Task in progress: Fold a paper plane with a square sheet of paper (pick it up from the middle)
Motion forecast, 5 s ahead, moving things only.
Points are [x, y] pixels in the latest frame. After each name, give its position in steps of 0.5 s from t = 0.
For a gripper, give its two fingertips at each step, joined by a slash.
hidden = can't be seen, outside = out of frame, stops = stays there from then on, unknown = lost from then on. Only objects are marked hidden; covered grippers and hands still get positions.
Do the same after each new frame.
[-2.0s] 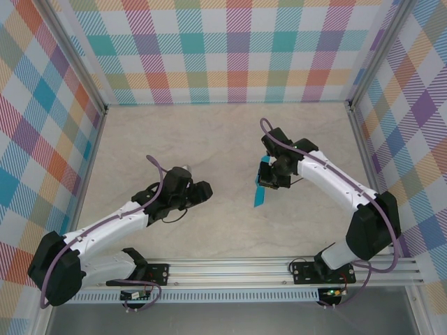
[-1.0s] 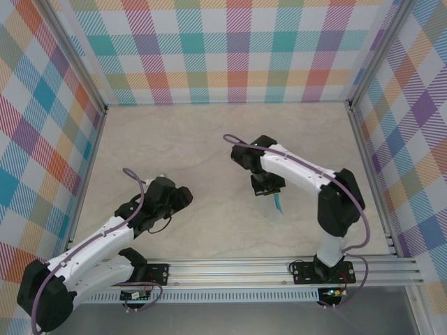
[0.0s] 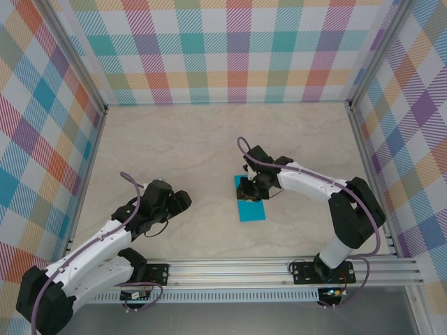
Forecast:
robot's left gripper: [172, 207]/[187, 199] [174, 209]/[194, 198] [178, 206]/[199, 196] [188, 195]/[206, 188] [224, 194]/[233, 192] [241, 185]/[245, 184] [240, 187]/[244, 186] stops
robot's right gripper: [239, 198]/[243, 199] [238, 207]/[240, 208] [241, 191]/[251, 194] [260, 187]/[282, 196] [264, 197]/[280, 207] [258, 201]/[268, 208] [255, 202]/[264, 208] [254, 203]/[263, 209] stops

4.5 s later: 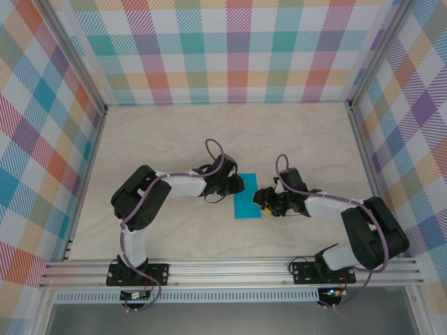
robot's left gripper: [238, 188]/[242, 188] [238, 188]/[242, 188] [238, 188]/[243, 187] [238, 189]/[243, 188] [236, 190]/[242, 189] [229, 195]/[238, 195] [242, 211]/[254, 220] [246, 210]/[253, 216] [247, 213]/[247, 213] [243, 210]/[243, 210] [239, 204]/[239, 204]
robot's right gripper: [253, 201]/[261, 207] [252, 201]/[260, 207] [251, 199]/[258, 205] [250, 198]/[257, 204] [250, 197]/[255, 200] [250, 199]/[251, 200] [250, 198]/[251, 199] [250, 198]/[251, 199] [250, 198]/[251, 199] [252, 189]/[257, 192] [246, 188]/[246, 188]

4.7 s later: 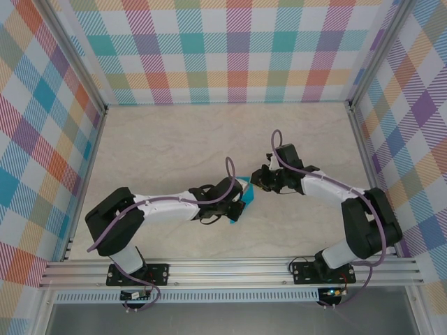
robot's left gripper: [240, 207]/[240, 207] [238, 203]/[238, 203] [235, 202]/[235, 202] [233, 203]/[233, 203] [232, 201]/[232, 201] [235, 202]/[235, 202] stops
robot's right gripper: [250, 182]/[252, 183] [246, 189]/[246, 189] [246, 189]/[246, 189] [246, 189]/[246, 189] [246, 189]/[246, 189] [246, 189]/[246, 189] [246, 189]/[246, 189] [246, 189]/[246, 189] [246, 189]/[246, 189] [251, 180]/[251, 180] [244, 211]/[244, 211]

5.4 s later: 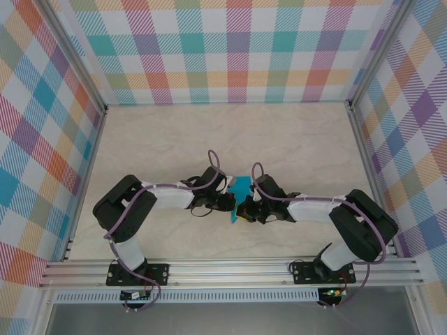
robot's right gripper: [236, 215]/[236, 215] [235, 215]/[235, 215] [237, 217]/[237, 217] [236, 217]/[236, 217] [251, 189]/[251, 189] [246, 188]/[246, 188] [246, 188]/[246, 188] [246, 188]/[246, 188] [246, 188]/[246, 188] [250, 185]/[250, 185] [242, 218]/[242, 218]

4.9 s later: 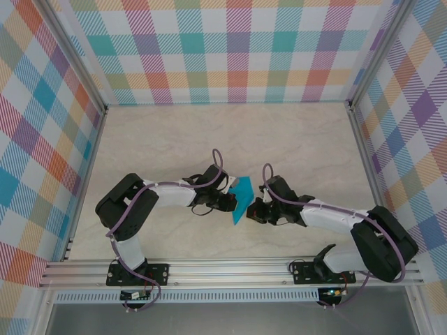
robot's right gripper: [247, 215]/[247, 215] [237, 222]/[237, 222] [233, 219]/[233, 219] [235, 222]/[235, 222] [240, 213]/[240, 213] [241, 214]/[241, 214] [243, 207]/[243, 207] [245, 199]/[245, 199] [246, 199]/[246, 199] [250, 195]/[250, 195] [250, 194]/[250, 194]

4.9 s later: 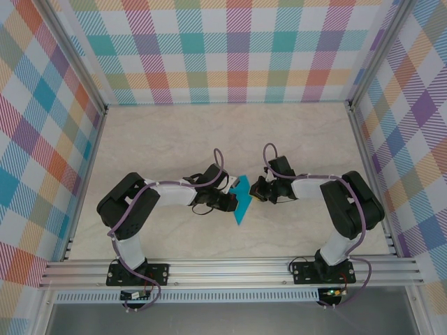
robot's left gripper: [236, 207]/[236, 207] [236, 207]/[236, 207] [236, 207]/[236, 207] [229, 206]/[235, 208] [222, 201]/[227, 202] [235, 207]/[236, 207] [232, 205]/[232, 205] [232, 206]/[232, 206] [228, 207]/[236, 210] [231, 212]/[240, 216] [232, 211]/[237, 213]
robot's right gripper: [250, 194]/[250, 194] [251, 193]/[251, 193] [252, 195]/[252, 195] [255, 194]/[255, 194] [246, 197]/[246, 197] [252, 197]/[257, 200] [248, 201]/[254, 205] [243, 202]/[247, 205] [244, 202]/[244, 202] stops

